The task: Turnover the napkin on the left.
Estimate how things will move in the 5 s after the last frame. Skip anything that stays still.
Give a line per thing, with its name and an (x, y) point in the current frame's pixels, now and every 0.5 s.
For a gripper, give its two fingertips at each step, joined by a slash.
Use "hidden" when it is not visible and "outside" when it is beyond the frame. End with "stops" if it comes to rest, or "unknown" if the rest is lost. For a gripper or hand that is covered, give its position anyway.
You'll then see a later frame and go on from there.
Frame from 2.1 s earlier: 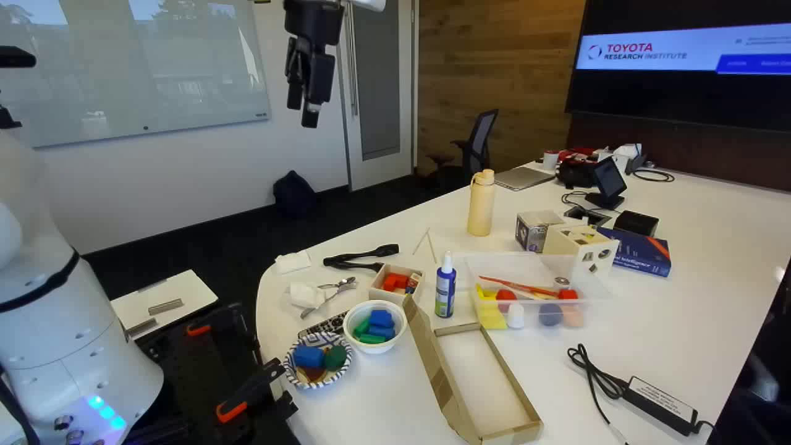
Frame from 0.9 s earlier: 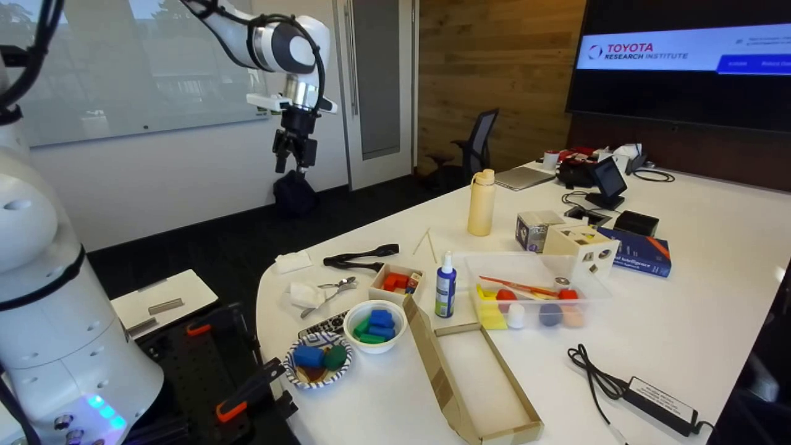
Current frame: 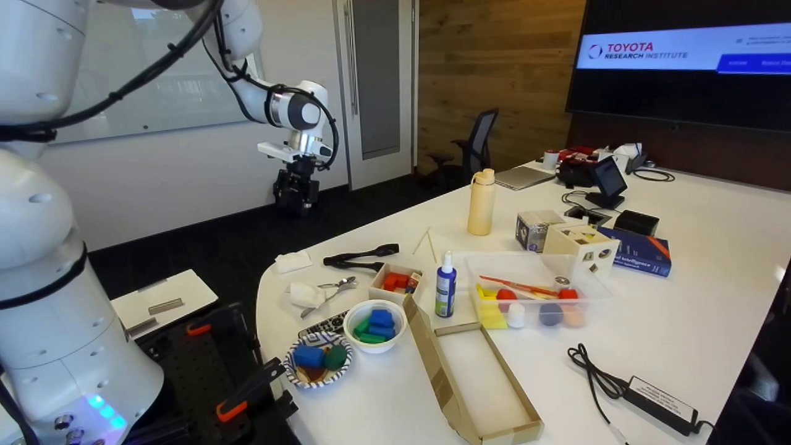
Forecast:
gripper: (304, 215)/(284, 206) (291, 241)/(274, 233) (298, 248)/(284, 240) (298, 254)/(286, 247) (297, 258)/(286, 252) (295, 259)/(285, 254) (297, 260)/(288, 256) (296, 261)/(288, 257) (293, 262)/(287, 259) stops

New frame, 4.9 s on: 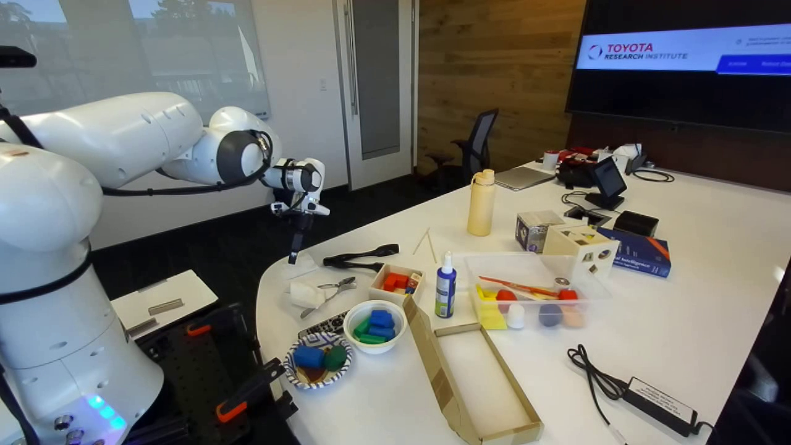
white folded napkin: (299, 266) (300, 267) (304, 265) (310, 261) (316, 258) (315, 257) (310, 257) (302, 263) (302, 267) stops
gripper: (292, 264)/(292, 262) (292, 265)/(292, 265) (293, 263)/(293, 263) (301, 258)/(301, 258) (311, 258)/(311, 257) (307, 256)/(307, 256) (301, 255)/(301, 255) (290, 262)/(290, 262) (289, 274)/(295, 263) (289, 271)/(296, 255) (278, 269)/(286, 255)

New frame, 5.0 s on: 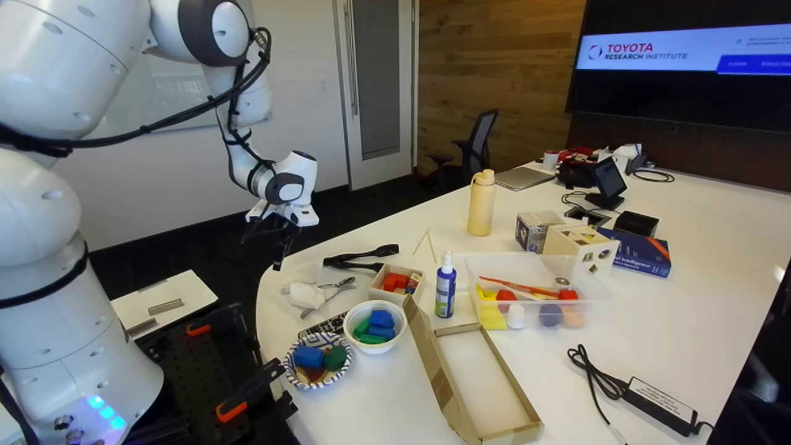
gripper: (278, 269)/(286, 255) (278, 277)/(287, 265) (285, 280)/(294, 268) (290, 283)/(296, 275) (293, 281)/(295, 278) (294, 280)/(295, 278) (292, 275)/(292, 274) (292, 267)/(292, 267) (301, 266)/(301, 266) (304, 263)/(304, 263) (307, 256)/(307, 256)

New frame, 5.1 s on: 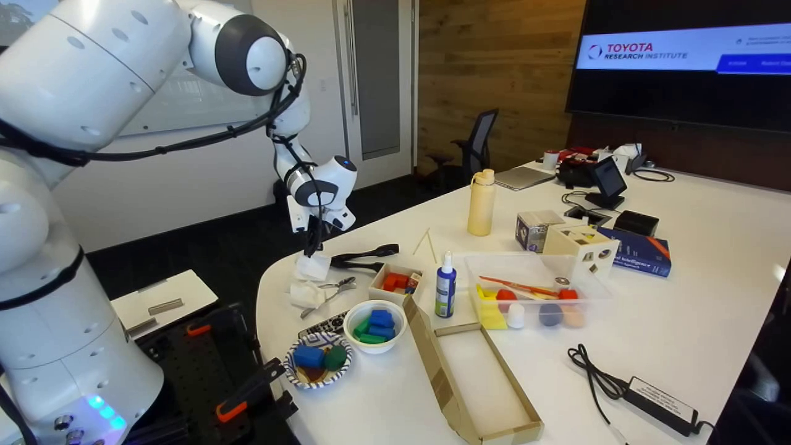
gripper: (308, 255)/(308, 254) (310, 251)/(310, 250) (301, 253)/(301, 253) (300, 256)/(300, 254) (299, 262)/(297, 250) (300, 267)/(298, 252) (279, 265)/(285, 253) (276, 272)/(288, 258) (277, 272)/(292, 255) (283, 273)/(298, 255) (297, 270)/(310, 252)

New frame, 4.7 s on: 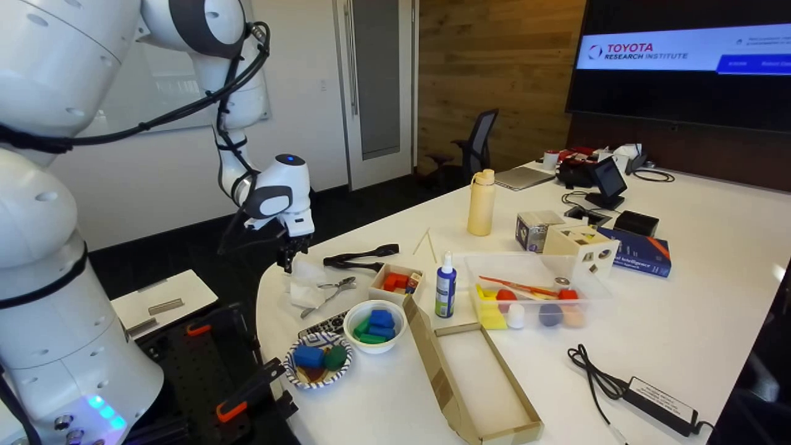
gripper: (290, 272)/(305, 253) (298, 270)/(311, 252) (299, 277)/(312, 260) (302, 278)/(311, 266) (306, 275)/(307, 274) (307, 276)/(308, 275) (301, 279)/(308, 268) (302, 276)/(305, 272) (299, 277)/(304, 272) (296, 279)/(305, 266) (300, 278)/(304, 273)

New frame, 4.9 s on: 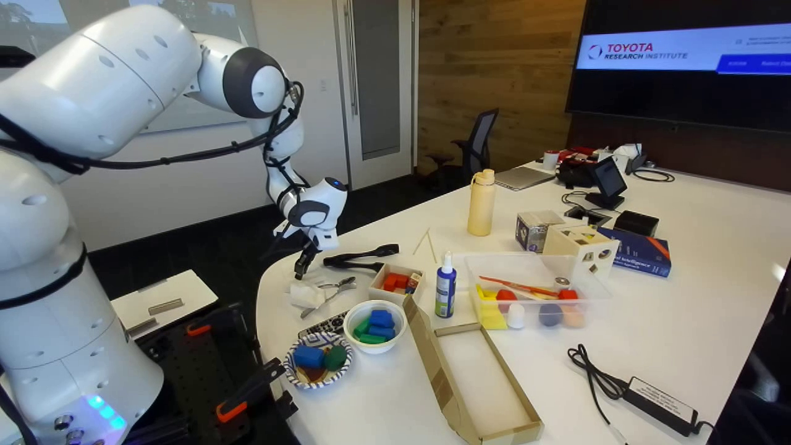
white folded napkin: (304, 276) (303, 273) (301, 270) (302, 266) (304, 266) (309, 264) (308, 243) (313, 246) (312, 254) (316, 261) (320, 263)
gripper: (299, 279)/(304, 273) (302, 275)/(302, 275) (300, 272)/(300, 272) (294, 257)/(294, 256) (301, 257)/(301, 257) (307, 253)/(307, 253) (302, 233)/(302, 233) (306, 234)/(306, 234) (303, 243)/(303, 243) (312, 253)/(312, 253) (312, 255)/(312, 255)

